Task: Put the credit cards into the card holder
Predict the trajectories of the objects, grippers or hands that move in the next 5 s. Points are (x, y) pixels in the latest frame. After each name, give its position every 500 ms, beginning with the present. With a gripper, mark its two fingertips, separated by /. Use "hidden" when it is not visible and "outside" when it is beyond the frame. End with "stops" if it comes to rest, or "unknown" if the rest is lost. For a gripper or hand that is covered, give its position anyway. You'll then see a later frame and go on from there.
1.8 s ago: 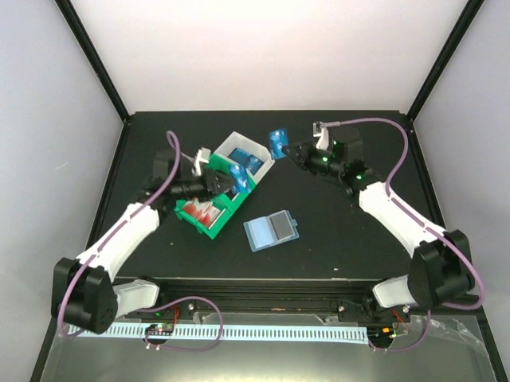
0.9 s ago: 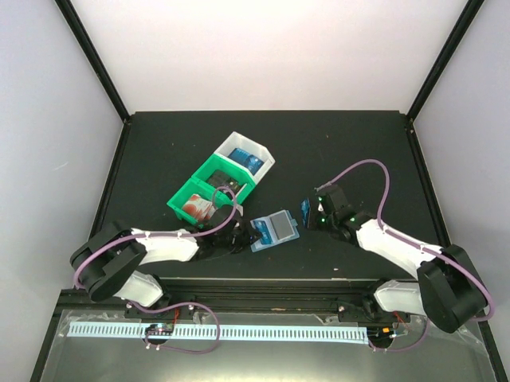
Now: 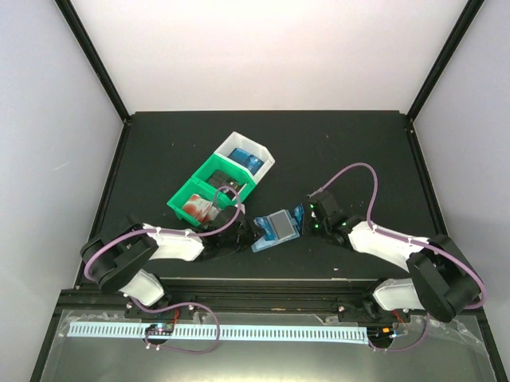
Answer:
blue credit card: (265, 229) (267, 227) (267, 228) (269, 228) (270, 228) (271, 227) (272, 227) (273, 226) (275, 227) stops
robot's left gripper: (264, 231)/(264, 231) (266, 229)/(267, 229) (266, 230)/(266, 229) (268, 231)/(268, 230) (268, 234)/(269, 233) (268, 232)/(268, 232) (269, 230)/(269, 230) (272, 230)/(273, 229) (273, 232)/(273, 232) (277, 231)/(279, 229) (274, 236)/(282, 232)

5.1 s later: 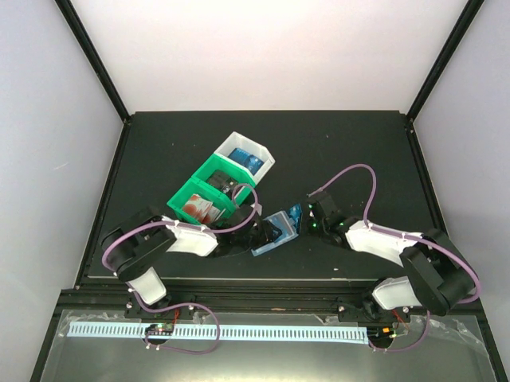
blue credit card: (295, 216) (292, 220) hidden hidden hidden (282, 222) (275, 230) (271, 232) (270, 232) (269, 234) (266, 235)
light blue card holder: (272, 233) (265, 234) (262, 235) (266, 237) (266, 239) (266, 239) (265, 239) (265, 238) (263, 239) stops
robot's left gripper: (271, 237)/(281, 232) (258, 238)/(275, 232) (257, 237)/(274, 234) (270, 241)/(286, 241) (259, 234)/(278, 235) (233, 246)/(251, 246) (238, 245)/(246, 244) (239, 244)/(246, 244) (237, 242)/(245, 242) (239, 245)/(246, 244) (239, 246)/(242, 246)
robot's right gripper: (300, 223)/(300, 223) (297, 224)/(297, 224) (298, 232)/(299, 232) (293, 232)/(293, 232) (304, 225)/(304, 225) (280, 231)/(281, 231) (279, 239)/(280, 239) (272, 239)/(272, 239) (273, 237)/(274, 237) (271, 241)/(271, 241) (270, 240)/(270, 240)

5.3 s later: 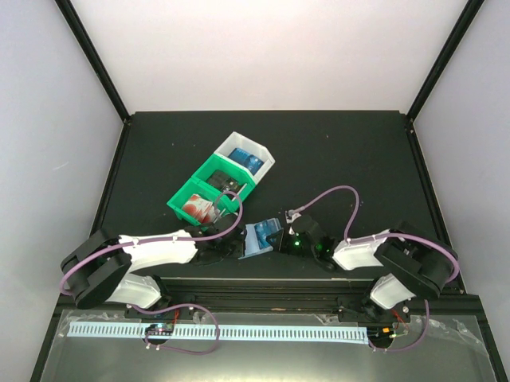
blue credit card: (265, 234) (259, 236) (256, 236) (257, 237) (255, 239) (253, 241) (251, 242) (251, 242) (252, 241) (251, 233) (258, 231)
robot's left gripper: (239, 246)/(242, 246) (239, 246)/(242, 246) (239, 246)/(243, 246) (236, 242)/(243, 241) (229, 240)/(242, 238) (234, 248)/(242, 247) (232, 241)/(242, 240) (227, 246)/(246, 241) (235, 250)/(252, 242) (245, 240)/(259, 235) (256, 236)/(268, 234)
robot's right gripper: (267, 239)/(267, 239) (263, 241)/(263, 241) (259, 242)/(260, 243) (256, 240)/(267, 243) (255, 238)/(271, 237) (250, 242)/(263, 240) (258, 230)/(273, 228) (277, 232)/(296, 230) (271, 242)/(288, 240) (266, 241)/(281, 240) (264, 242)/(279, 241)

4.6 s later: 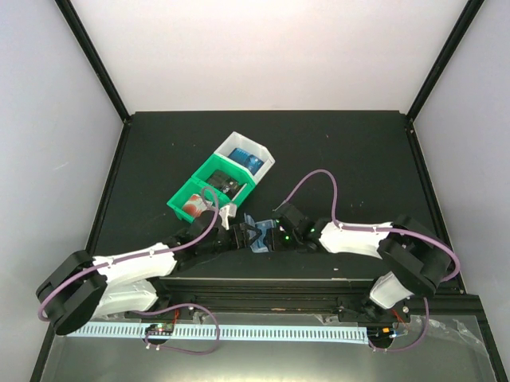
robot's left gripper: (248, 236)/(261, 232) (259, 236)/(269, 236) (266, 234)/(272, 234) (259, 235)/(265, 236) stops
robot's right gripper: (264, 242)/(279, 241) (269, 243)/(284, 242) (283, 234)/(299, 233) (276, 236)/(288, 230) (276, 240)/(287, 232) (282, 224)/(295, 220) (282, 211)/(297, 210) (273, 219)/(283, 220) (289, 226)/(297, 226) (282, 223)/(293, 221) (270, 229)/(285, 225)

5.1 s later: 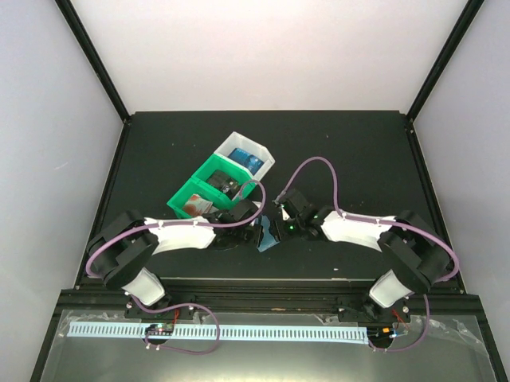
robot's left gripper: (258, 235)/(262, 236) (255, 236)/(261, 237) (239, 237)/(250, 236) (239, 238)/(253, 236) (242, 234)/(258, 232) stops
robot's right gripper: (270, 231)/(285, 226) (275, 222)/(286, 219) (279, 213)/(285, 212) (270, 223)/(284, 219) (271, 226)/(284, 221) (275, 222)/(280, 220) (276, 221)/(281, 220) (276, 222)/(277, 222) (268, 225)/(268, 225) (265, 227)/(265, 226) (263, 227)/(263, 227)

